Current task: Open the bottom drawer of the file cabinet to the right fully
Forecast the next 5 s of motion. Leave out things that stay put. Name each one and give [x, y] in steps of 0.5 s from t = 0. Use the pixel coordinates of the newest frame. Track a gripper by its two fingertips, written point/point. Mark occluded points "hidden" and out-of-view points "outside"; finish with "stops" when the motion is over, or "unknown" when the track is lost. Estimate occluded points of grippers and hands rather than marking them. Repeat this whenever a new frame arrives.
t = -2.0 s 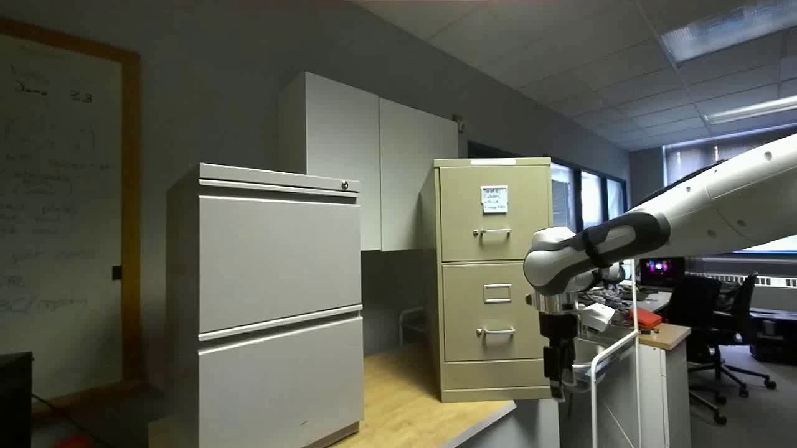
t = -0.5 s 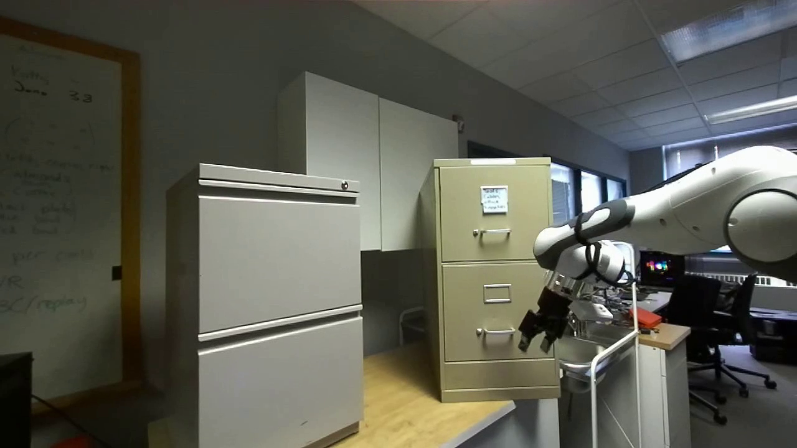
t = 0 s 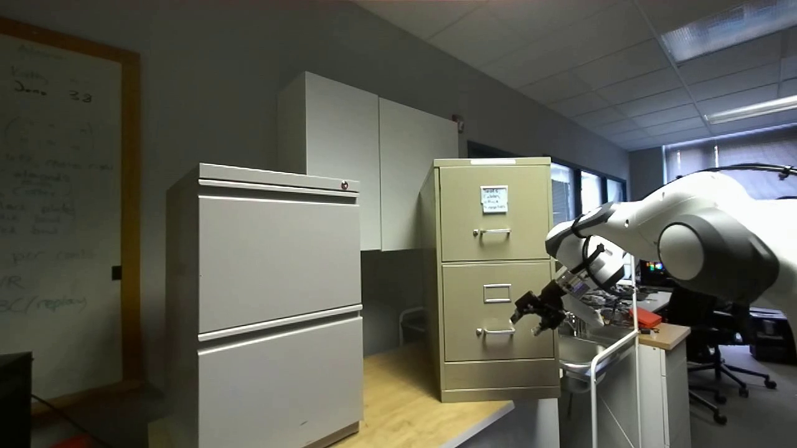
gripper: [533, 334]/[513, 322] [527, 336]/[508, 322] [526, 342]/[508, 323] [518, 350]/[503, 332] [520, 331]/[514, 326] [523, 303]/[518, 301] [521, 311]/[502, 303] [527, 343]/[503, 328] [529, 359]/[505, 339] [532, 361]/[509, 339] [536, 358]/[514, 335]

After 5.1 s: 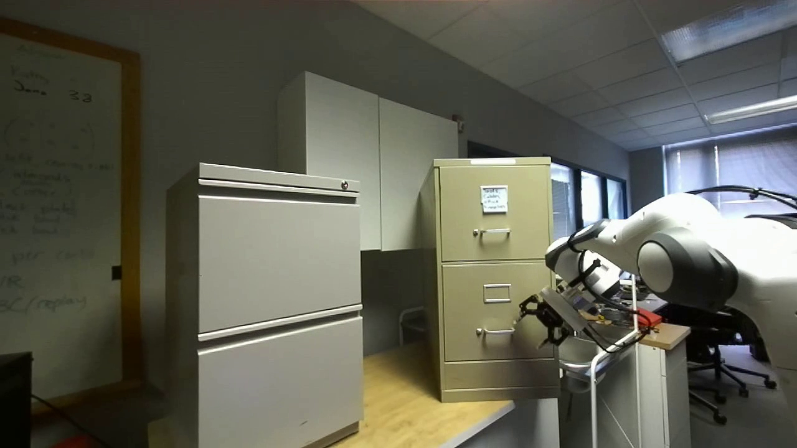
gripper: [539, 346]/[517, 323] [543, 312]/[524, 290] [532, 321]/[514, 297] [522, 335]/[505, 311] [519, 352]/[502, 327] [519, 358]/[500, 334] [513, 346]/[501, 333] [511, 340]/[504, 334] stops

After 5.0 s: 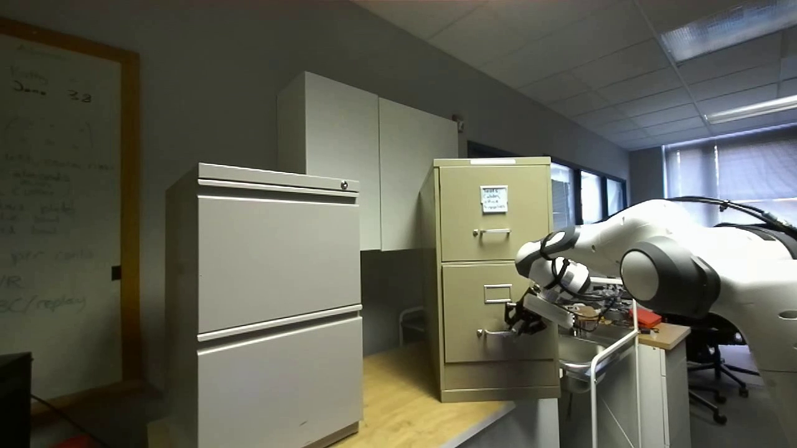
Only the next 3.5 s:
beige file drawer with empty label holder: [499, 312] [503, 316] [509, 322] [520, 330] [530, 341] stops
gripper: [514, 338]/[506, 334] [519, 344]/[512, 340] [530, 353]/[522, 348] [541, 365]/[533, 359] [561, 385]/[551, 375] [589, 406]/[561, 383] [589, 402]/[558, 379] [593, 394]/[559, 376]

